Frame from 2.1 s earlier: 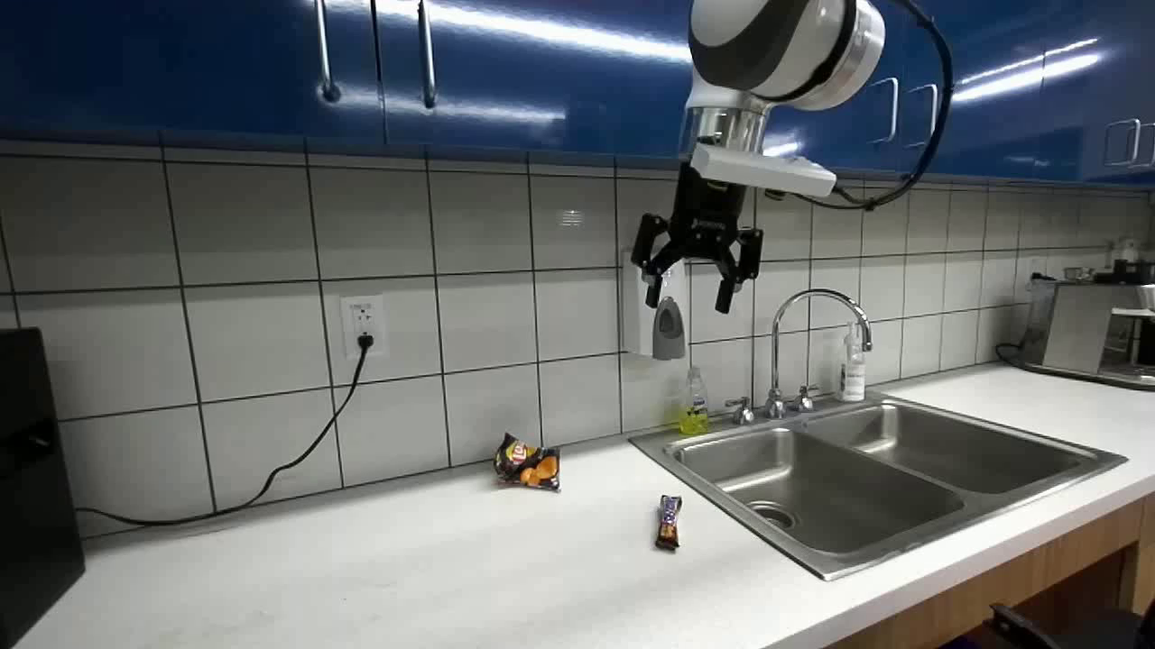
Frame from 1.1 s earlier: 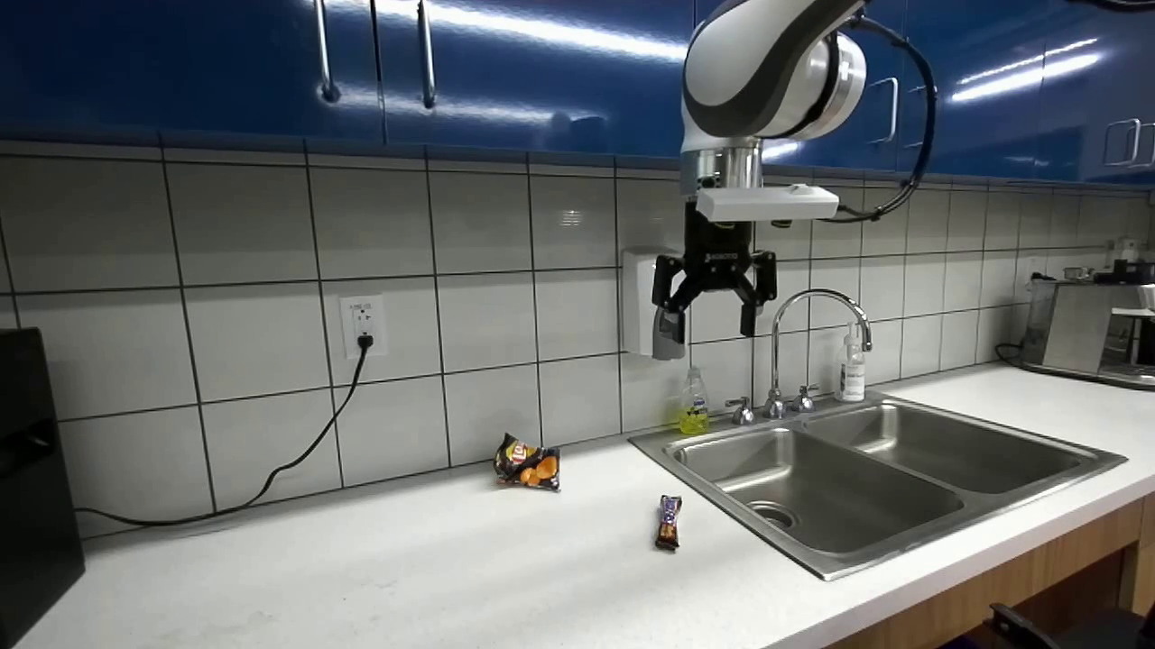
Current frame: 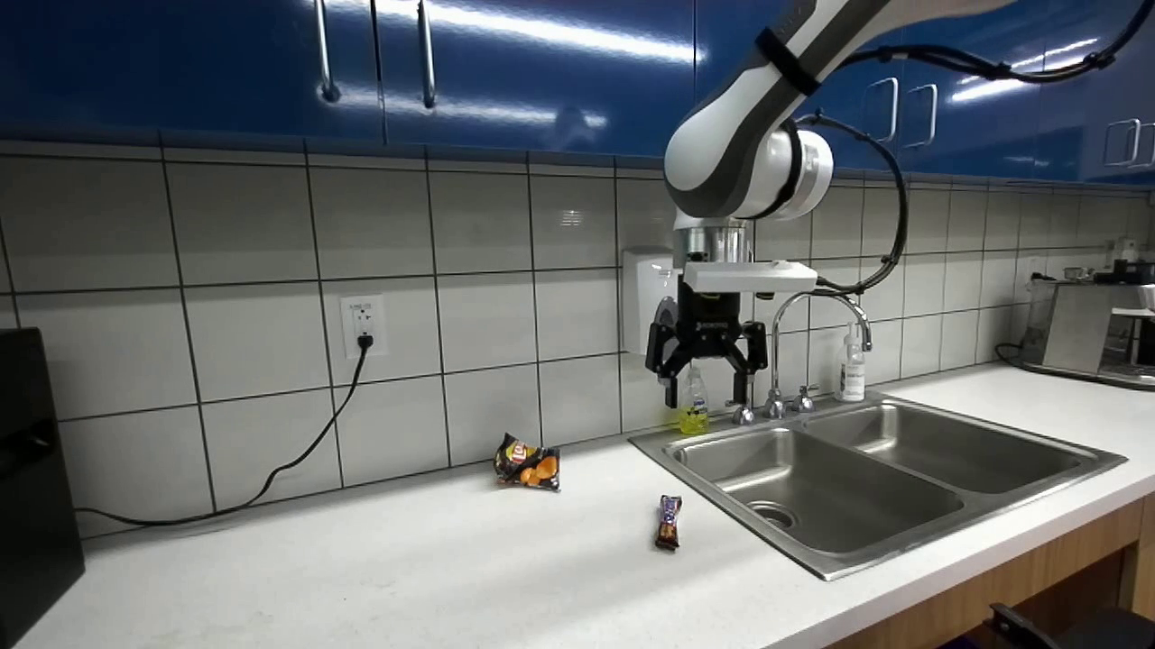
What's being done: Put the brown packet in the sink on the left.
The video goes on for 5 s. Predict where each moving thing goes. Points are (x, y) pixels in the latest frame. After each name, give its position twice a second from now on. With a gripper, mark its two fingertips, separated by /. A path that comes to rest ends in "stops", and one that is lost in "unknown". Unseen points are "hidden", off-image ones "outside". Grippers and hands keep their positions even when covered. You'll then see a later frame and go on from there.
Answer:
gripper: (736, 401)/(675, 406) (728, 436)/(670, 442) (718, 481)/(661, 488) (697, 501)/(643, 508) (684, 502)/(632, 509) (684, 503)/(631, 509) (692, 493)/(637, 495) (700, 500)/(643, 500) (704, 509)/(647, 508) stops

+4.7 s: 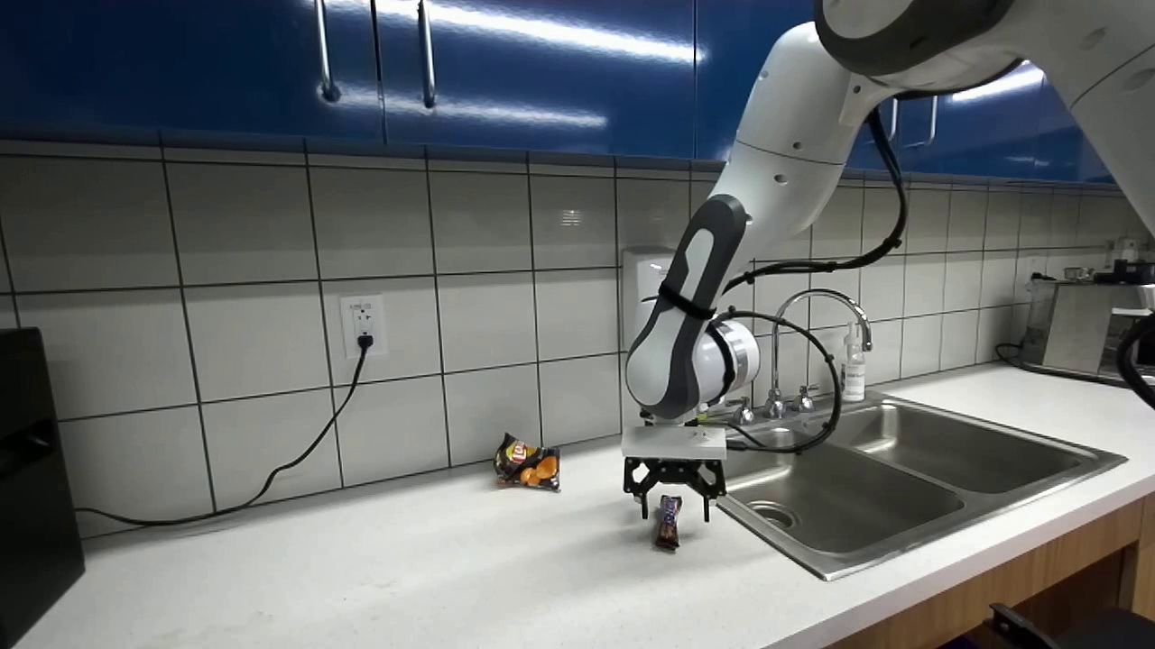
brown candy bar packet: (668, 523) (668, 523) (671, 522) (675, 521) (670, 513) (656, 487) (657, 470) (686, 457) (727, 449) (769, 450) (799, 468)
gripper: (704, 516)/(648, 516) (704, 517)/(649, 517) (697, 523)/(658, 523) (681, 525)/(670, 525) (678, 520)/(668, 520) (660, 486)/(650, 485) (652, 474)/(642, 474) (684, 459)/(675, 460) (728, 445)/(719, 446) (770, 450)/(761, 450) (801, 466)/(791, 465)

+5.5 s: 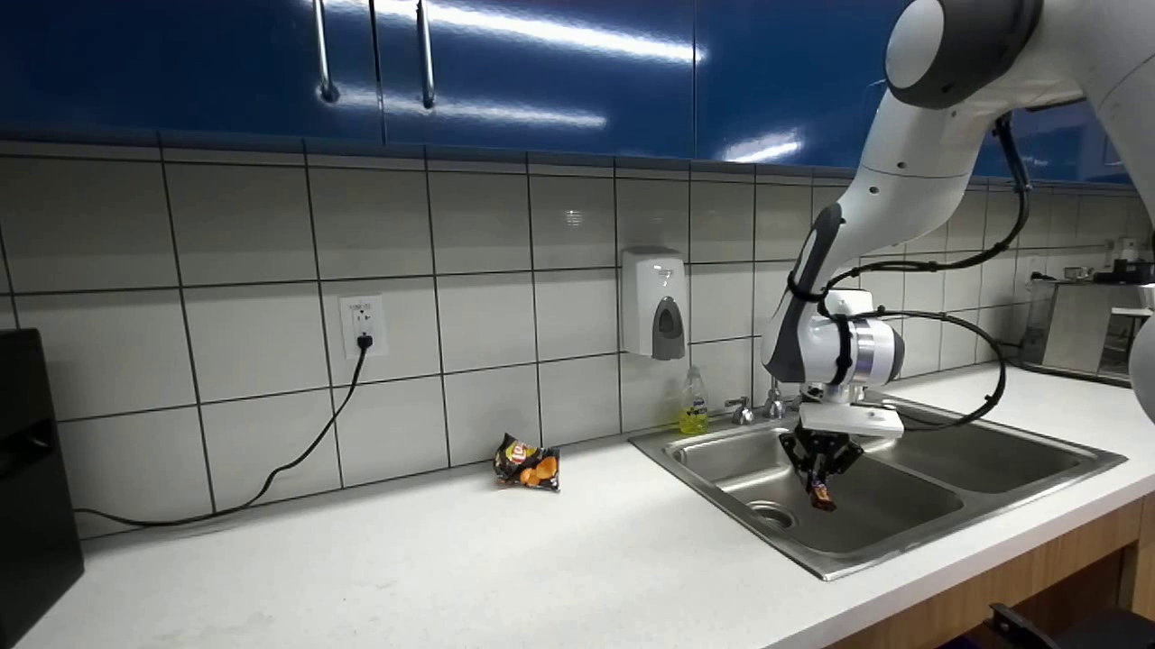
brown candy bar packet: (818, 490) (819, 524) (818, 549) stops
gripper: (818, 491)/(809, 490) (819, 524)/(810, 523) (821, 553)/(812, 552) (820, 560)/(811, 559) (828, 552)/(792, 550) (815, 527)/(768, 524) (808, 503)/(762, 500) (803, 482)/(758, 481) (806, 466)/(761, 469) (815, 469)/(768, 474) (817, 466)/(769, 473)

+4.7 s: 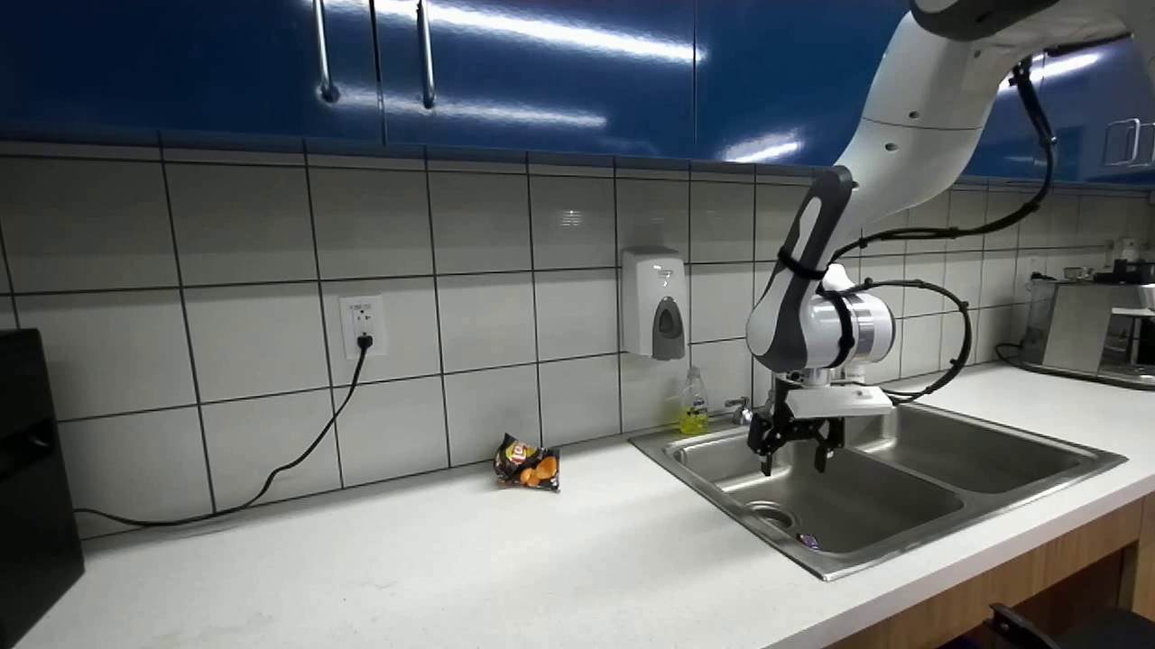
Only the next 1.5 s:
gripper: (816, 469)/(769, 474) (819, 464)/(771, 473) (832, 456)/(782, 466) (842, 444)/(790, 454)

